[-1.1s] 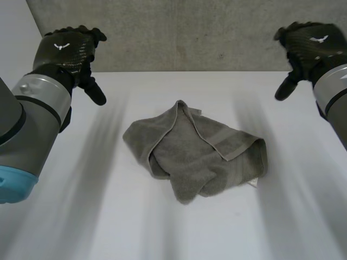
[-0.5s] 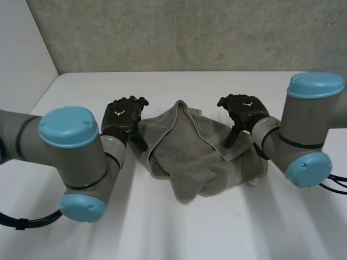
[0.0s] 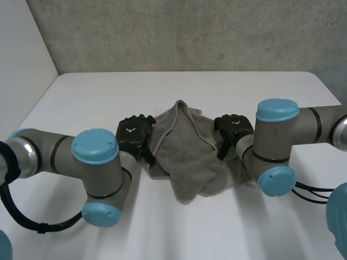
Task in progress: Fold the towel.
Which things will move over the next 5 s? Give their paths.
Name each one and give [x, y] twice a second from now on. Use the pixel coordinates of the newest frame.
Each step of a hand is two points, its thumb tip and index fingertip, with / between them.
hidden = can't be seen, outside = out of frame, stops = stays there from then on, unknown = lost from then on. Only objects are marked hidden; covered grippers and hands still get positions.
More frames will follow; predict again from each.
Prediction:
gray towel: [195, 151] [195, 151] [198, 149] [209, 148] [209, 127] [168, 27] [160, 133] [169, 134] [177, 135] [188, 158] [193, 145]
left robot hand: [152, 162]/[155, 122] [151, 153]/[153, 114] [155, 165]/[158, 129] [143, 155]/[144, 131] [134, 147]/[133, 133] outside [111, 161]/[117, 146] [101, 164]/[108, 149] [91, 166]/[99, 152] [73, 172]/[82, 157] [94, 131]/[100, 118]
right robot hand: [220, 158]/[215, 128] [228, 148]/[224, 135] [245, 128]/[240, 115] [263, 115]/[258, 103] [278, 105]/[272, 93] outside [259, 165]/[248, 153] [276, 162]/[267, 149] [293, 159]/[286, 146] [320, 165]/[306, 157] [296, 127]/[287, 117]

